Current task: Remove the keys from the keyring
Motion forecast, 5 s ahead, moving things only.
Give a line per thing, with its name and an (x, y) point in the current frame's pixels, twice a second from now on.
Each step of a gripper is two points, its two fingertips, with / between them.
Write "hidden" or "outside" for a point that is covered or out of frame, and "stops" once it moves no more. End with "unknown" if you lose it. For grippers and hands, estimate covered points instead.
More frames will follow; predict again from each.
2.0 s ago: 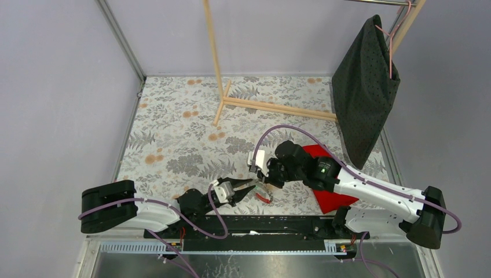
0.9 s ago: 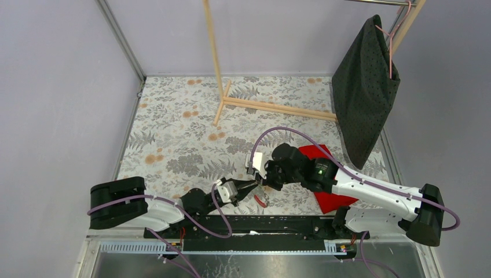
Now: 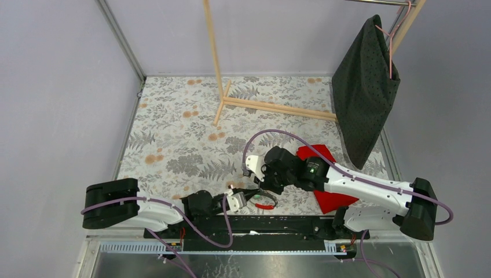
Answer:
large metal keyring with red grip: (264, 200) (264, 200) (263, 199) (265, 196) (263, 197) (263, 198) (266, 197) (266, 195) stops

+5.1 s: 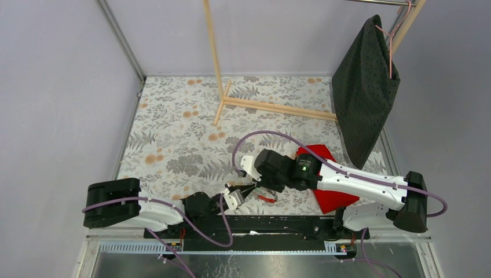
robot's left gripper: (259, 184)/(259, 184) (260, 189)/(261, 191) (262, 189)/(263, 194) (265, 187)/(267, 192) (268, 188)/(268, 188) (266, 187)/(266, 187) (261, 186)/(261, 186) (260, 186)/(260, 186) (260, 184)/(262, 188) (261, 179)/(264, 185) (267, 183)/(267, 183)

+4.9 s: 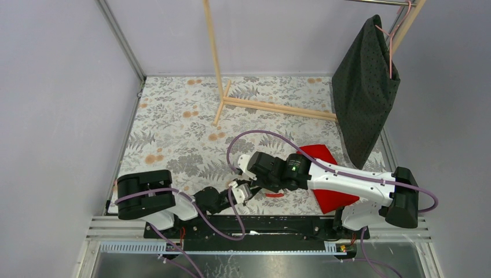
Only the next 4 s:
large metal keyring with red grip: (272, 190) (267, 185) (261, 178) (254, 175) (246, 172) (243, 171) stops
robot's left gripper: (266, 182)/(267, 184) (264, 181)/(264, 181) (261, 180)/(261, 180) (249, 170)/(249, 170) (239, 161)/(239, 161) (234, 161)/(234, 161) (230, 159)/(236, 159) (223, 145)/(243, 147) (218, 140)/(239, 142)
robot's right gripper: (269, 182)/(269, 181) (272, 180)/(272, 180) (279, 180)/(279, 180) (273, 160)/(273, 159) (268, 149)/(268, 149) (270, 147)/(274, 146) (263, 144)/(283, 141) (269, 134)/(291, 132) (276, 133)/(298, 132)

